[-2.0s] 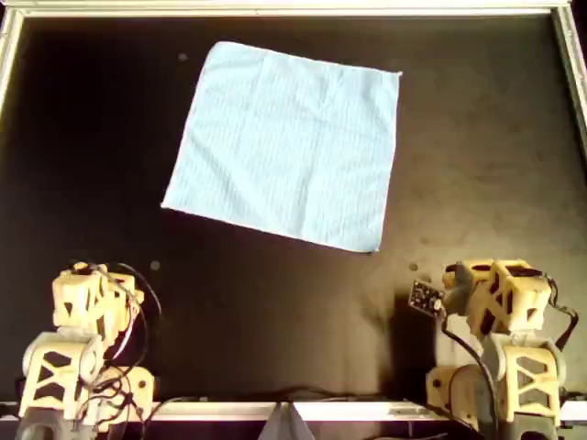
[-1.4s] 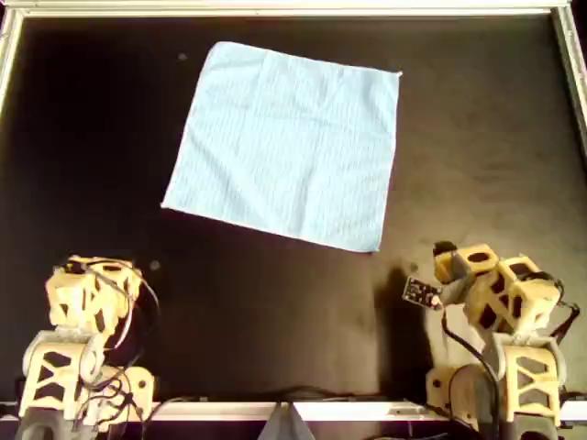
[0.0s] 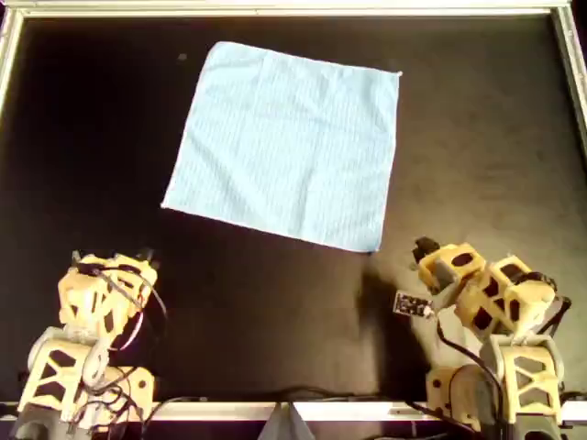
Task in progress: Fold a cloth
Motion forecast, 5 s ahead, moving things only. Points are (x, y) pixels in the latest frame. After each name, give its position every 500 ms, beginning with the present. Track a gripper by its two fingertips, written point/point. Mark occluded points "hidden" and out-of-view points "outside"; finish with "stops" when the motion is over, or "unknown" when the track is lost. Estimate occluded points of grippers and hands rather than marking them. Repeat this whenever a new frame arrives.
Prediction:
light blue cloth: (288, 146) (288, 146) (288, 146) (288, 146) (288, 146) (288, 146) (287, 147) (286, 148) (280, 162) (274, 176) (271, 164)
left gripper: (114, 255)/(149, 251) (134, 231)/(165, 236) (150, 224)/(172, 235) (158, 208)/(177, 220) (165, 196)/(181, 208) (169, 195)/(181, 205) (171, 198)/(180, 204) (174, 201)/(179, 203) (173, 224)/(178, 227) (173, 248)/(177, 251) (170, 210)/(175, 213)
right gripper: (414, 252)/(419, 240) (396, 253)/(406, 235) (376, 266)/(375, 253) (374, 255)/(371, 244) (368, 242)/(363, 229) (365, 235)/(361, 222) (366, 233)/(364, 224) (366, 231)/(367, 226) (372, 238)/(373, 233) (378, 244)/(379, 240) (374, 203)/(375, 198)

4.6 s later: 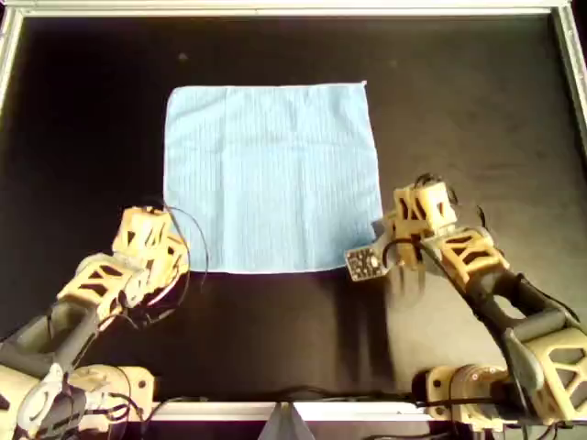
light blue cloth: (272, 179) (271, 161) (270, 143) (269, 128) stops
left gripper: (172, 253)/(177, 256) (170, 199)/(174, 202) (167, 146)/(172, 148) (165, 103)/(170, 105) (163, 105)/(170, 106) (161, 107)/(170, 107) (140, 106)/(152, 106) (90, 99)/(105, 99) (16, 200)/(31, 201) (48, 208)/(61, 207) (92, 206)/(103, 203)
right gripper: (379, 246)/(380, 241) (372, 192)/(374, 188) (366, 139)/(367, 134) (361, 96)/(363, 91) (362, 95)/(364, 89) (363, 94)/(365, 86) (376, 88)/(379, 78) (407, 75)/(411, 62) (486, 130)/(497, 109) (474, 173)/(484, 158) (445, 208)/(452, 197)

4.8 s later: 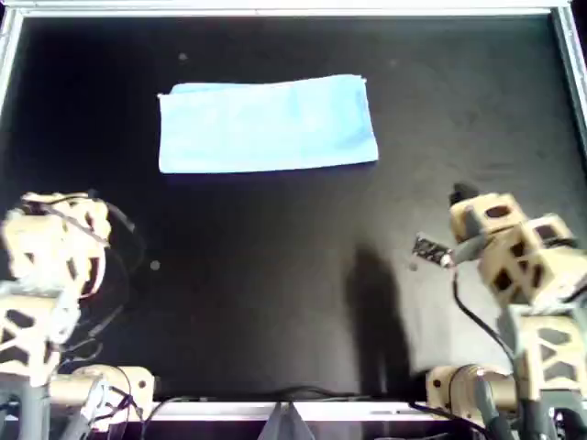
left gripper: (83, 196)/(94, 193) (106, 220)/(116, 217) (111, 232)/(120, 229) (124, 224)/(139, 222) (138, 203)/(155, 202) (152, 178)/(170, 179) (160, 163)/(176, 162) (165, 154)/(175, 147) stops
right gripper: (451, 196)/(459, 185) (436, 225)/(442, 214) (427, 245)/(432, 235) (403, 229)/(408, 216) (387, 207)/(390, 193) (374, 185)/(375, 171) (366, 169)/(365, 157) (366, 162)/(363, 150) (366, 161)/(364, 145) stops

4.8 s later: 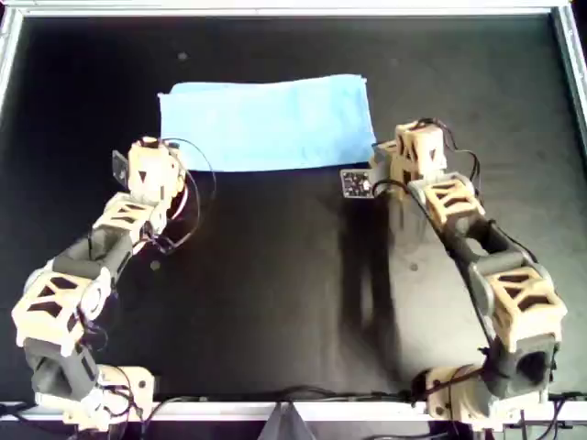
light blue cloth: (268, 126) (268, 126) (268, 126) (268, 126) (269, 128) (270, 147) (279, 166) (289, 187) (289, 200) (292, 202) (293, 204)
left gripper: (168, 153)/(174, 148) (168, 153)/(174, 148) (168, 154)/(174, 151) (169, 156)/(173, 154) (171, 157)/(176, 155) (170, 177)/(175, 175) (175, 191)/(180, 191) (186, 214)/(191, 214) (183, 225)/(188, 225) (181, 226)/(187, 226) (151, 217)/(158, 216)
right gripper: (372, 159)/(373, 145) (361, 154)/(360, 140) (362, 153)/(361, 144) (362, 152)/(363, 148) (365, 154)/(365, 149) (369, 172)/(370, 168) (381, 193)/(382, 189) (391, 218)/(392, 214) (393, 233)/(394, 228) (395, 234)/(394, 226) (413, 228)/(415, 218)

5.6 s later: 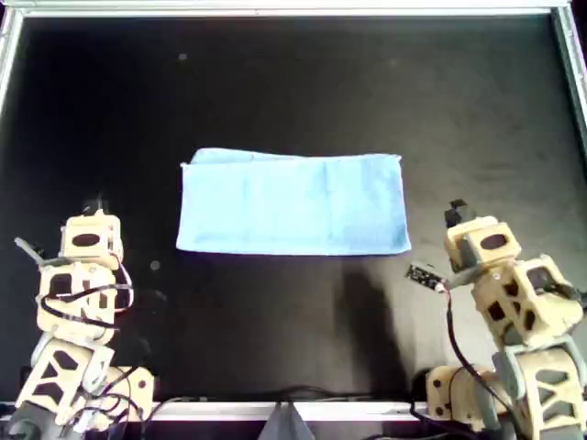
light blue cloth: (293, 204) (293, 204) (293, 204) (293, 204) (293, 204) (293, 204) (293, 204) (294, 206) (289, 202) (267, 196) (248, 198)
left gripper: (92, 199)/(102, 196) (96, 215)/(106, 212) (105, 236)/(114, 234) stops
right gripper: (447, 215)/(456, 202) (434, 246)/(441, 233) (422, 257)/(427, 242) (409, 269)/(408, 255) (408, 258)/(407, 244) (405, 246)/(404, 231) (399, 243)/(397, 229) (398, 241)/(397, 235) (395, 210)/(396, 206) (323, 189)/(324, 185) (245, 198)/(246, 192)

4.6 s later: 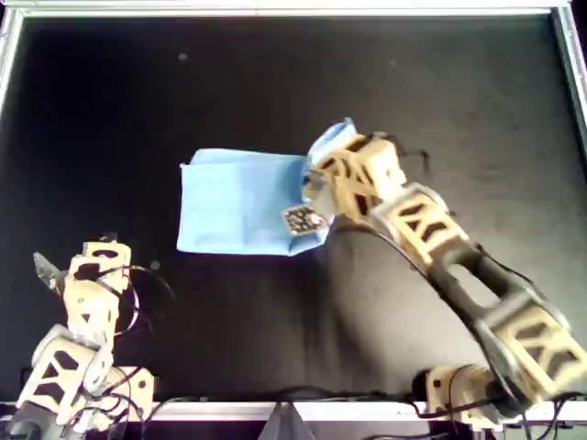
light blue cloth: (261, 195) (244, 199) (238, 201) stops
left gripper: (105, 236)/(114, 234) (105, 236)/(114, 234) (105, 236)/(114, 234) (105, 236)/(114, 234) (105, 236)/(114, 234) (105, 236)/(114, 234) (105, 236)/(114, 234) (99, 235)/(108, 232) (88, 240)/(96, 237) (112, 273)/(120, 273) (108, 290)/(116, 290)
right gripper: (305, 186)/(306, 181) (229, 201)/(230, 195) (195, 218)/(192, 209) (194, 220)/(188, 207) (338, 179)/(339, 165) (430, 226)/(435, 215) (473, 225)/(480, 219) (482, 208)/(490, 205) (493, 205)/(500, 203) (459, 233)/(465, 228) (469, 257)/(474, 250)

